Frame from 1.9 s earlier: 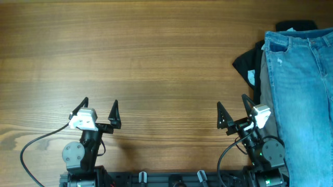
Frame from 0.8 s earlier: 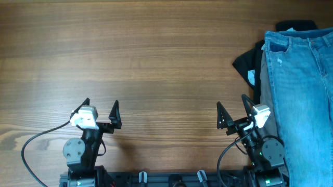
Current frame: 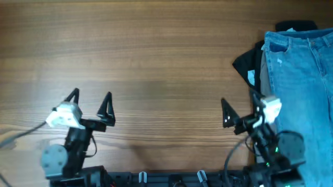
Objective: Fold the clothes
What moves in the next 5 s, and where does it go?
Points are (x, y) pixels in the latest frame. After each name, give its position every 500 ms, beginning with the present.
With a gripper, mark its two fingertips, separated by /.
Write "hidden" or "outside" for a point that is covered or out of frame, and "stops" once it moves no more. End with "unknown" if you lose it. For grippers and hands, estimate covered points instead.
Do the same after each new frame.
blue denim jeans: (305, 105) (305, 105) (305, 105) (305, 105) (305, 105) (305, 105) (305, 105) (305, 105) (305, 105) (305, 105) (307, 98)
robot's left gripper: (79, 89)/(109, 92) (78, 76)/(105, 69) (78, 75)/(105, 69) (78, 75)/(105, 69) (78, 76)/(105, 69) (79, 77)/(106, 70) (79, 78)/(106, 72) (80, 78)/(106, 72) (80, 78)/(106, 72) (80, 78)/(106, 72) (78, 76)/(105, 69)
robot's right gripper: (222, 97)/(249, 88) (224, 39)/(251, 43) (264, 58)/(281, 65) (270, 66)/(274, 68) (263, 53)/(274, 56) (269, 55)/(271, 56) (266, 50)/(279, 55) (266, 54)/(279, 58) (269, 59)/(275, 61) (268, 58)/(273, 60) (288, 43)/(289, 43)

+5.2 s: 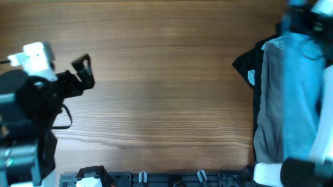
blue denim jeans: (308, 95) (200, 119) (200, 119) (183, 116) (115, 101) (115, 101) (115, 100) (116, 100) (118, 98) (133, 89) (133, 89)
robot's left gripper: (54, 63)/(87, 56) (19, 55)/(59, 43) (110, 58)/(131, 55) (121, 55)/(121, 55) (3, 78)/(15, 63) (64, 57)/(74, 52) (78, 64)/(98, 57) (77, 67)/(98, 60) (77, 66)/(98, 58) (71, 69)/(93, 61) outside/(12, 89)
robot's right gripper: (278, 6)/(279, 6) (128, 79)/(145, 62) (215, 46)/(242, 43) (206, 50)/(231, 48) (209, 48)/(235, 47) (208, 61)/(210, 61) (215, 41)/(215, 41) (225, 33)/(237, 38) (222, 45)/(222, 45) (237, 5)/(252, 13) (249, 18)/(270, 27)

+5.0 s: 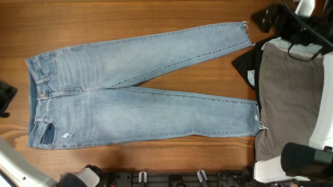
blue denim jeans: (133, 89) (133, 89) (133, 87) (133, 87) (133, 86) (131, 85) (130, 84) (130, 84) (132, 79) (128, 85) (120, 87)
robot's left gripper: outside/(12, 89) (13, 132)/(20, 113) (12, 128)/(19, 110) (11, 130)/(20, 107) (12, 130)/(20, 107) (5, 145)/(10, 122) (32, 149)/(37, 131) (36, 148)/(37, 142) (29, 141)/(30, 140) outside outside
robot's right gripper: (249, 18)/(270, 27) (226, 95)/(237, 101) (226, 98)/(226, 98) (231, 96)/(239, 102) (232, 118)/(238, 124) (239, 100)/(240, 101) (238, 95)/(238, 96) (238, 95)/(239, 95) (250, 85)/(250, 85) (261, 60)/(261, 61) (225, 52)/(226, 52)

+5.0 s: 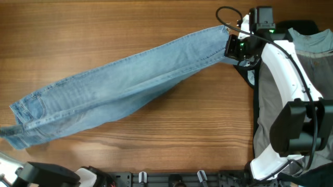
blue denim jeans: (121, 87) (117, 87) (116, 87) (116, 87) (116, 87) (139, 78) (166, 72) (153, 76) stops
robot's left gripper: outside (4, 132)/(4, 132) (1, 121)/(2, 118) (11, 120)/(14, 112) (48, 122)/(51, 116) (55, 113)/(58, 107) (19, 86)/(26, 75) (18, 87)/(26, 75) (23, 84)/(30, 74) (108, 68)/(108, 68) (116, 84)/(116, 84)
robot's right gripper: (226, 52)/(226, 52) (221, 48)/(222, 49) (198, 32)/(217, 38) (211, 49)/(232, 53) (215, 44)/(229, 46) (232, 33)/(232, 33) (218, 18)/(218, 18) (126, 73)/(127, 73) (120, 73)/(138, 64) (194, 78)/(197, 78) (194, 88)/(195, 88)

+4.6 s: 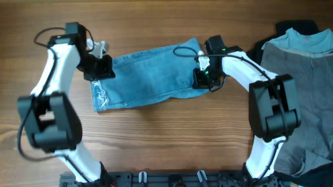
blue denim jeans: (152, 76) (152, 76) (152, 78) (153, 81) (152, 81) (152, 82) (151, 83) (133, 79) (140, 80) (155, 83) (160, 81)
robot's left gripper: (114, 76)/(115, 76) (116, 84)/(116, 84) (141, 78)/(141, 78) (140, 98)/(140, 98) (75, 78)/(97, 67) (85, 101)/(103, 89) (102, 99)/(102, 99) (75, 71)/(76, 71) (127, 62)/(127, 62) (150, 73)/(151, 73) (155, 66)/(155, 66)
robot's right gripper: (194, 88)/(195, 88) (194, 88)/(196, 88) (186, 81)/(187, 81) (189, 97)/(189, 97) (157, 79)/(158, 79) (149, 98)/(149, 98) (149, 98)/(149, 98) (162, 93)/(162, 93) (175, 87)/(175, 87) (182, 88)/(182, 88) (189, 80)/(189, 81)

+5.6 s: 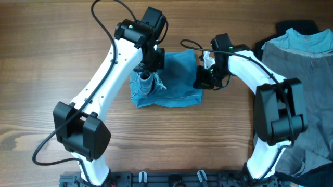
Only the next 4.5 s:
blue denim jeans: (166, 79) (166, 79) (166, 79) (170, 79) (173, 78) (173, 77) (173, 77) (174, 79) (174, 83) (174, 86)
robot's left gripper: (153, 68)/(153, 68) (152, 67)/(153, 67) (152, 67)/(153, 67) (154, 67)/(154, 67) (176, 66)/(182, 66) (173, 74)/(179, 74) (153, 75)/(153, 74) (151, 93)/(155, 93) (153, 57)/(153, 57) (149, 70)/(154, 69)
robot's right gripper: (194, 87)/(195, 87) (203, 91)/(204, 91) (205, 83)/(205, 83) (196, 97)/(196, 97) (196, 97)/(197, 98) (207, 94)/(212, 95) (191, 77)/(193, 77) (193, 96)/(193, 96) (194, 51)/(195, 51) (192, 76)/(192, 76)

